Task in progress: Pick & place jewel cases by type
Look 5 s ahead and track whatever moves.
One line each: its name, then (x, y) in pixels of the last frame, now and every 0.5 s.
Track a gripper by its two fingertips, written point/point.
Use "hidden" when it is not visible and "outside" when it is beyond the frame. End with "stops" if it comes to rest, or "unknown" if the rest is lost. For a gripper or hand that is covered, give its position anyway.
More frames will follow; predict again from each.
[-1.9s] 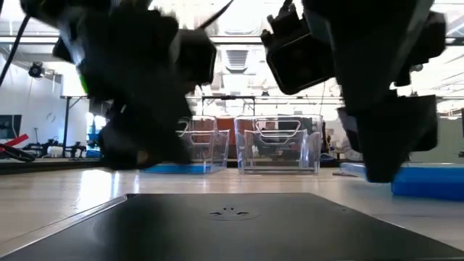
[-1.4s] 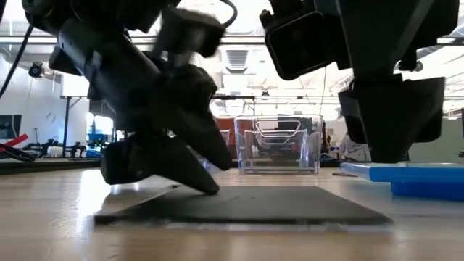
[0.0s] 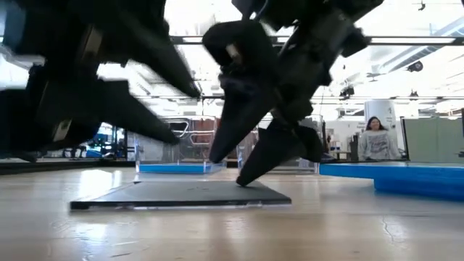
black-backed slim jewel case: (190, 194) (190, 193) (190, 192) (185, 191) (198, 199) (204, 200) (170, 138) (178, 159) (216, 135) (242, 133) (265, 137)
robot's left gripper: (175, 136)/(197, 103) (166, 114)/(180, 104) (179, 160)/(191, 156) (153, 184)/(166, 178) (121, 186)/(135, 175) (116, 205)/(130, 192) (88, 227)/(98, 218) (104, 221)/(116, 210) (56, 189)/(65, 176) (63, 129)/(77, 110) (116, 132)/(129, 119)
robot's right gripper: (214, 162)/(239, 182) (260, 103)/(270, 130) (246, 123)/(279, 171) (226, 165)/(259, 191) (264, 170)/(298, 192) (260, 196)/(298, 217) (207, 76)/(236, 113) (200, 116)/(233, 152) (237, 120)/(238, 120) (279, 77)/(280, 78) (270, 111)/(276, 117)

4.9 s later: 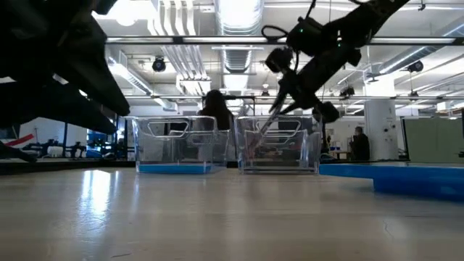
black-backed slim jewel case: (262, 132) (274, 156) (279, 167) stops
blue plastic disc case: (405, 171) (405, 171) (405, 171) (409, 171) (425, 171) (423, 160) (422, 149) (378, 80) (246, 72) (177, 98) (173, 130)
blue plastic disc case: (439, 186) (439, 186) (439, 186) (443, 186) (452, 186) (452, 185) (451, 184) (446, 182) stops
robot's left gripper: (114, 128)/(127, 114) (136, 131)/(149, 119) (263, 142)/(274, 126) (324, 176)/(340, 165) (364, 170)/(381, 156) (381, 158)/(398, 139) (396, 135)/(401, 129) (356, 63)/(357, 62) (187, 44)/(187, 43) (162, 101)/(163, 100) (130, 95)/(135, 96)
robot's right gripper: (269, 114)/(273, 118) (321, 94)/(333, 99) (438, 121)/(435, 126) outside outside outside/(460, 174) (407, 129)/(408, 134) (360, 28)/(366, 41) outside/(357, 11) (349, 28)/(359, 41) (366, 55)/(377, 66)

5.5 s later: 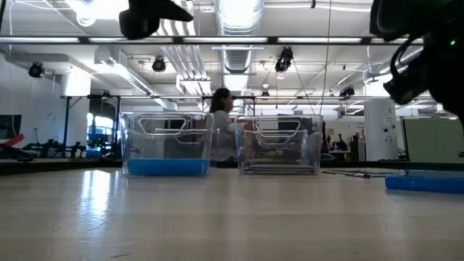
blue plastic disc case: (168, 162) (168, 162) (168, 162) (168, 162) (168, 162) (168, 162) (168, 162) (182, 163) (196, 164) stops
blue plastic disc case: (444, 182) (326, 198) (291, 194) (307, 196) (241, 156) (208, 99) (184, 101) (184, 138) (197, 155) stops
clear plastic bin: (169, 144) (169, 144) (169, 144) (169, 144) (169, 144) (169, 144) (169, 144) (181, 144) (193, 143) stops
robot's left gripper: (190, 17)/(193, 3) (148, 148)/(156, 134) (196, 150)/(206, 138) (194, 214)/(203, 204) (122, 255)/(121, 250) (109, 204)/(110, 196) (91, 57)/(98, 42) (117, 23)/(122, 9) (130, 46)/(137, 34) (136, 45)/(142, 32) (136, 44)/(143, 30)
robot's right gripper: outside (339, 166)/(345, 183) (362, 149)/(379, 166) (323, 179)/(372, 218) (234, 78)/(267, 130) (242, 104)/(248, 115) (199, 57)/(201, 60) (204, 90)/(223, 108) (348, 112)/(370, 105) (357, 159)/(382, 155) (345, 96)/(365, 95)

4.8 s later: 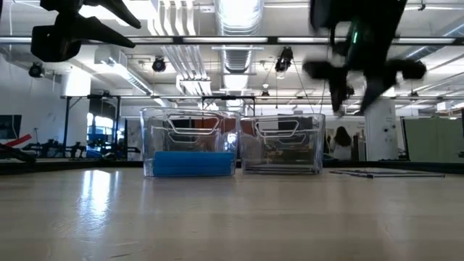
clear-lidded slim jewel case: (384, 173) (384, 173) (381, 173) (381, 173) (379, 173) (367, 174) (349, 179) (349, 179) (323, 180) (299, 182) (287, 182)
robot's left gripper: (135, 42)/(142, 28) (137, 46)/(144, 32) (136, 64)/(143, 51) (135, 72)/(143, 59) (138, 67)/(146, 54) (138, 67)/(145, 54) (138, 67)/(146, 54) (144, 74)/(152, 59) (153, 120)/(164, 104) (161, 185)/(176, 171) (189, 177)/(201, 166)
robot's right gripper: (339, 120)/(362, 119) (378, 161)/(401, 158) (384, 184)/(405, 176) (332, 141)/(356, 151) (390, 155)/(414, 157) (374, 178)/(393, 178) (291, 160)/(311, 177) (322, 122)/(337, 127) (372, 178)/(392, 180) (325, 168)/(343, 179) (322, 162)/(338, 171)

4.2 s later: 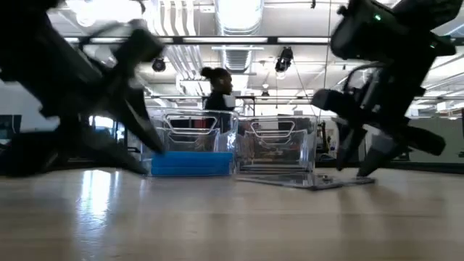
clear-lidded slim jewel case: (306, 181) (294, 182) (282, 182) (270, 183) (296, 178) (332, 155) (322, 160) (279, 188) (285, 188) (301, 191) (345, 194)
robot's left gripper: (148, 166)/(163, 152) (173, 176)/(185, 165) (197, 175)/(209, 165) (212, 189)/(226, 181) (235, 158)/(249, 148) (259, 116)/(272, 97) (251, 122)/(264, 104) (191, 184)/(206, 174) (186, 216)/(201, 211) (213, 209)/(227, 204) (248, 175)/(263, 164)
robot's right gripper: (343, 176)/(361, 182) (325, 178)/(344, 189) (325, 172)/(342, 179) (319, 178)/(334, 188) (355, 188)/(364, 197) (356, 190)/(363, 197) (349, 184)/(356, 191) (345, 179)/(352, 187) (347, 172)/(355, 184) (366, 201)/(374, 212) (404, 193)/(405, 202)

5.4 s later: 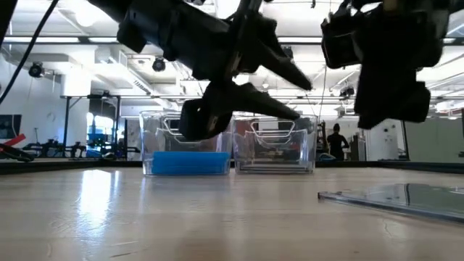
clear-lidded slim jewel case: (413, 201) (412, 201) (410, 201) (354, 196) (288, 188) (276, 186) (283, 188) (297, 183) (318, 167) (339, 152) (327, 150)
robot's left gripper: (295, 112)/(307, 91) (295, 136)/(307, 120) (294, 140)/(306, 124) (315, 166)/(329, 151) (265, 147)/(277, 138) (228, 180)/(240, 176) (237, 186)/(250, 178) (251, 173)/(264, 162) (302, 92)/(312, 70) (292, 116)/(305, 96) (294, 122)/(302, 112)
robot's right gripper: (359, 117)/(361, 129) outside outside (453, 197)/(447, 200) (462, 198)/(456, 201) (368, 182)/(375, 190) (349, 194)/(355, 200) (375, 201)/(374, 205) (410, 209)/(403, 212) (392, 202)/(389, 205) (379, 198)/(378, 201)

